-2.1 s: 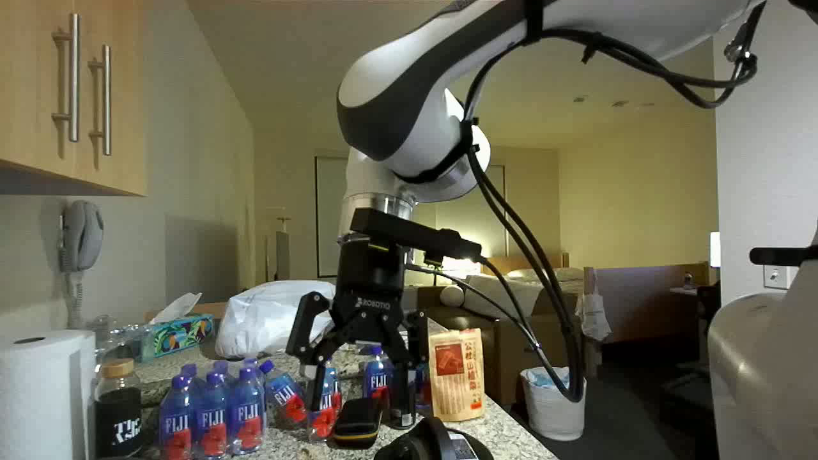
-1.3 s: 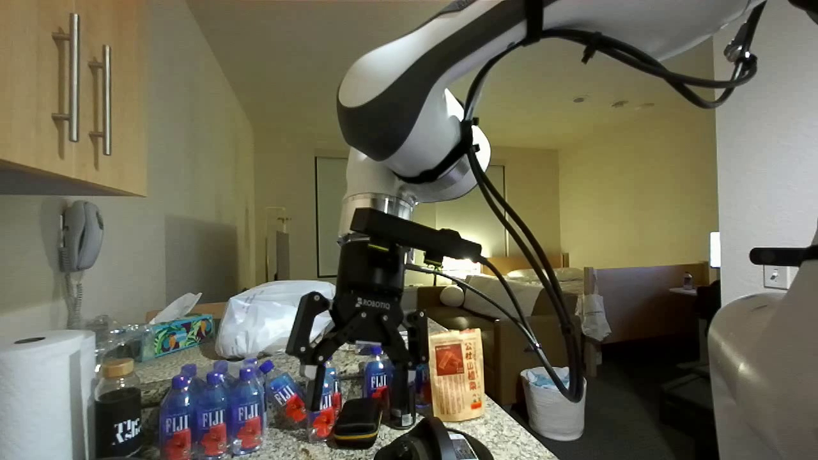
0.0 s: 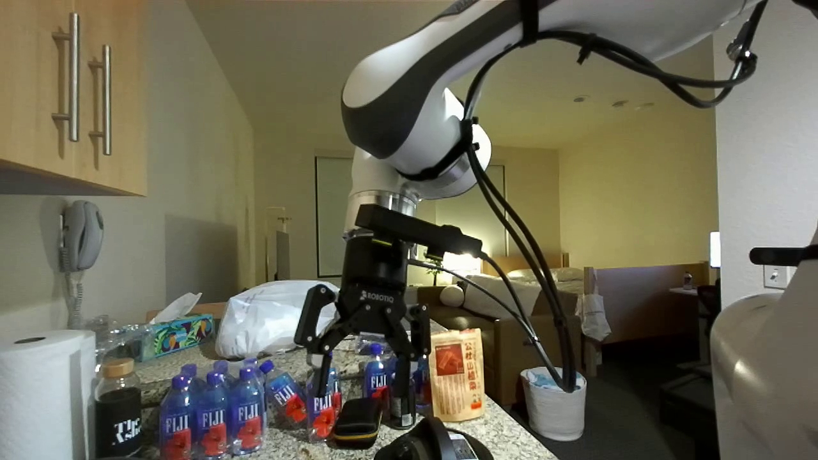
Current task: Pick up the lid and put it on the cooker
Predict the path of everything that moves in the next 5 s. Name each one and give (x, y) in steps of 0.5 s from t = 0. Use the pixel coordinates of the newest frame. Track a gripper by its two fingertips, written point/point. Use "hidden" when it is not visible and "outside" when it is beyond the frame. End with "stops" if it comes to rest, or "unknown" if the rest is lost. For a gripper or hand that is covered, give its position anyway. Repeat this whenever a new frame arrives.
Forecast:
gripper: (399, 398)/(323, 398) (411, 353)/(350, 342) (434, 338)/(389, 315) (464, 368)/(420, 346) (465, 372)/(421, 351) (464, 406)/(424, 382) (449, 422)/(417, 395) (448, 447)/(413, 422) (435, 443)/(401, 416) (429, 441)/(395, 413) (426, 439)/(393, 410)

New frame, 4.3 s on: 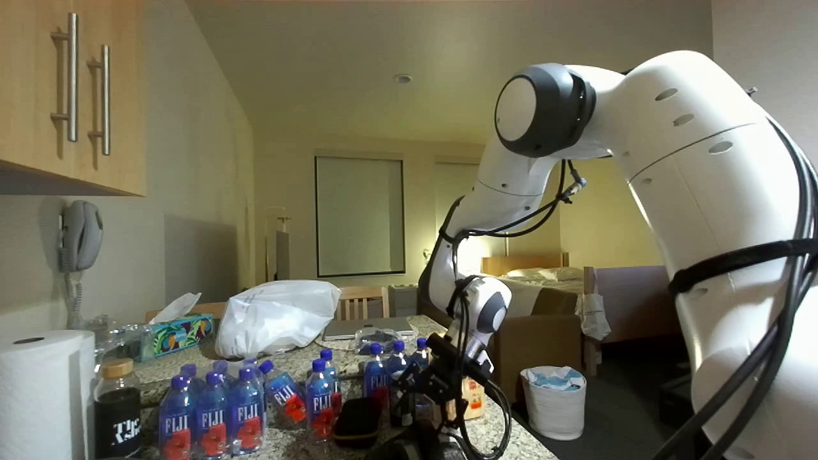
gripper: (431, 441)/(397, 413) (427, 441)/(393, 412) (426, 438)/(393, 409) (426, 439)/(392, 410) (426, 440)/(392, 411) (421, 432)/(389, 403) (425, 435)/(392, 407) (422, 434)/(390, 405) (423, 446)/(392, 415) (414, 451)/(386, 415) (401, 459)/(377, 429)

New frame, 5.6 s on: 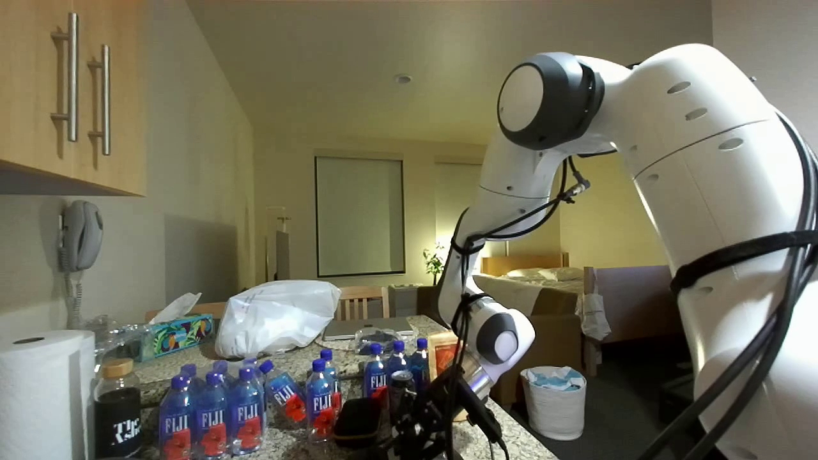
black cooker lid: (413, 455) (413, 455) (409, 452) (402, 422) (401, 406) (385, 409) (332, 407) (259, 405) (176, 406) (111, 429) (79, 448)
gripper: (391, 458)/(385, 450) (388, 458)/(387, 456) (388, 442)/(386, 440) (385, 386)/(384, 384) (389, 367)/(387, 366) (373, 376)/(372, 375) (322, 370)/(320, 368) (249, 361)/(247, 359) (161, 356)/(158, 354) (59, 404)/(55, 402) outside

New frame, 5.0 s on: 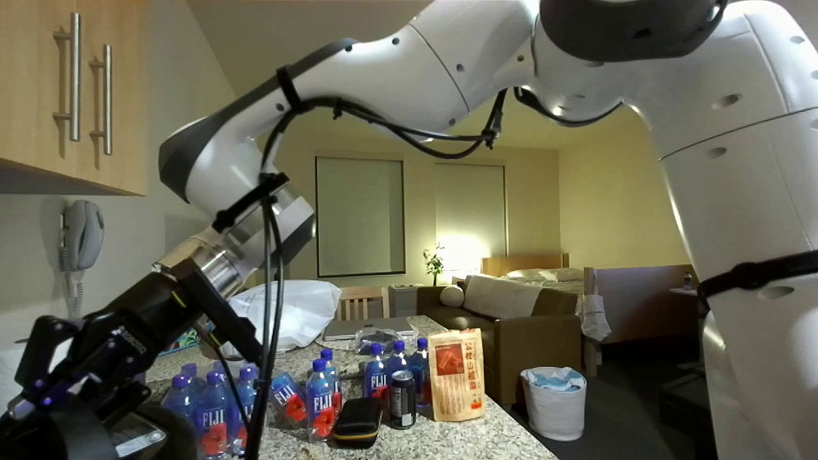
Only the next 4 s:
gripper: outside outside outside outside outside (60, 426)/outside (184, 361)/(115, 346) (346, 343)/(301, 337) (434, 346)/(396, 351)

